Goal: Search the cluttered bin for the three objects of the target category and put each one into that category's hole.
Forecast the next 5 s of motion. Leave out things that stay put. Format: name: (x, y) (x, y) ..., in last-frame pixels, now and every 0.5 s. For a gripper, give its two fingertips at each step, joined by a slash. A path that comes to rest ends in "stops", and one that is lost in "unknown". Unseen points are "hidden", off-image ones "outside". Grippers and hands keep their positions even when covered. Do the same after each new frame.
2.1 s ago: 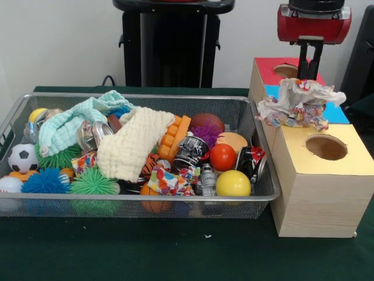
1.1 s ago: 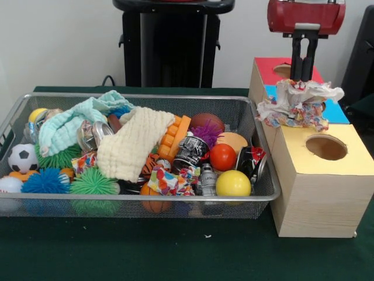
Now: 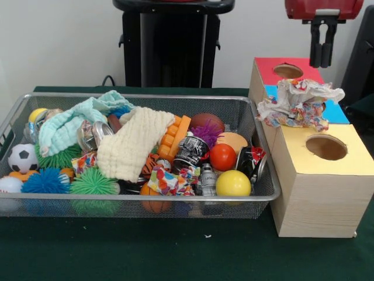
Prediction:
gripper: (311, 67)/(311, 67) (340, 55)/(340, 55) (342, 55)/(342, 55) (321, 58)/(321, 58) (286, 66)/(282, 65) (294, 67)/(269, 65) (313, 66)/(288, 65) (317, 62)/(291, 61) (307, 56)/(280, 53) (307, 47)/(280, 44) (311, 49)/(286, 46)

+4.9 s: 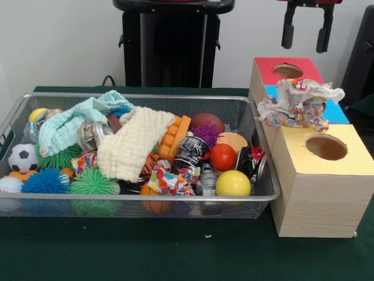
crumpled colourful paper: (299, 105) (299, 105) (299, 105) (300, 105) (305, 104) (305, 105) (301, 106) (300, 107) (302, 105) (311, 98) (312, 94)
gripper: (310, 49)/(285, 46) (303, 54)/(279, 51) (277, 71)/(255, 68) (275, 79)/(254, 75) (305, 77)/(283, 74) (308, 79)/(287, 76) (289, 86)/(269, 83) (283, 93)/(263, 91) (296, 98)/(278, 95) (311, 100)/(300, 98) (309, 97)/(309, 97)

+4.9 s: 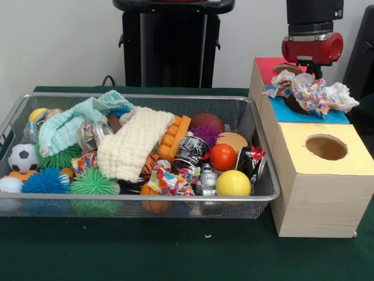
crumpled colourful paper: (311, 94) (313, 95) (324, 88) (323, 83) (307, 86) (302, 94) (313, 96) (317, 97) (318, 98) (322, 95) (333, 91)
gripper: (309, 98)/(309, 98) (310, 97)/(310, 97) (320, 91)/(320, 91) (325, 82)/(325, 82) (302, 85)/(302, 85) (296, 95)/(296, 95) (308, 96)/(308, 96) (314, 95)/(314, 95) (312, 99)/(312, 99) (315, 94)/(315, 94) (330, 90)/(330, 90)

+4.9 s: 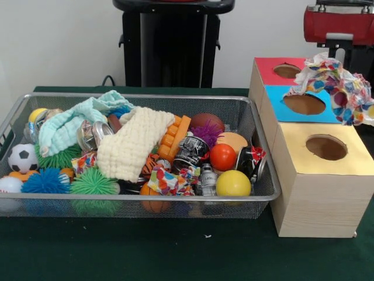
crumpled colourful paper: (335, 87) (327, 107) (324, 119) (323, 127) (325, 128) (323, 132) (324, 138) stops
gripper: (328, 89)/(328, 89) (325, 101)/(325, 101) (308, 119)/(308, 119) (313, 128)/(313, 128) (317, 129)/(317, 129) (311, 130)/(311, 130) (324, 129)/(299, 126) (327, 123)/(301, 120) (318, 98)/(292, 93) (319, 78)/(319, 78) (331, 78)/(331, 78)

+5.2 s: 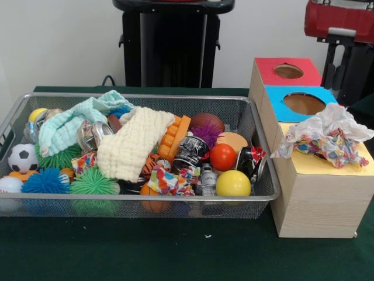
gripper: (328, 85)/(328, 85) (317, 104)/(317, 104) (315, 108)/(315, 108) (323, 112)/(323, 112) (328, 115)/(328, 115) (318, 119)/(318, 119) (312, 122)/(312, 122) (306, 124)/(306, 124) (315, 125)/(315, 125) (327, 128)/(327, 128) (329, 143)/(329, 143)

